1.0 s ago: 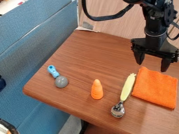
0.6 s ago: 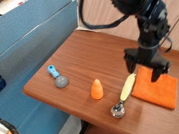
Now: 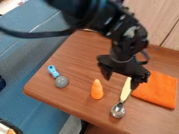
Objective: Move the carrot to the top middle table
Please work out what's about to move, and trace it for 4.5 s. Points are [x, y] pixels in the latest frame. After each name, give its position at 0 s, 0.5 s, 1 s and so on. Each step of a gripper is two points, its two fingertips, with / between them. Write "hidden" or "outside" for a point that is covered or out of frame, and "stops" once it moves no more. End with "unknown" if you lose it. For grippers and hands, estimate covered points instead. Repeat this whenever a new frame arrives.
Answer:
orange toy carrot: [97, 90] [97, 90] [97, 90] [101, 88] [111, 75] [120, 63] [138, 50] [154, 48] [157, 51] [157, 51]
black robot gripper: [107, 80]/[133, 90] [91, 85]/[115, 93] [84, 93]/[106, 99] [93, 90]/[109, 96] [103, 77]/[118, 82] [113, 65]/[127, 68] [131, 52]/[144, 55] [147, 50]/[159, 53] [149, 54]/[161, 58] [145, 57]/[162, 64]

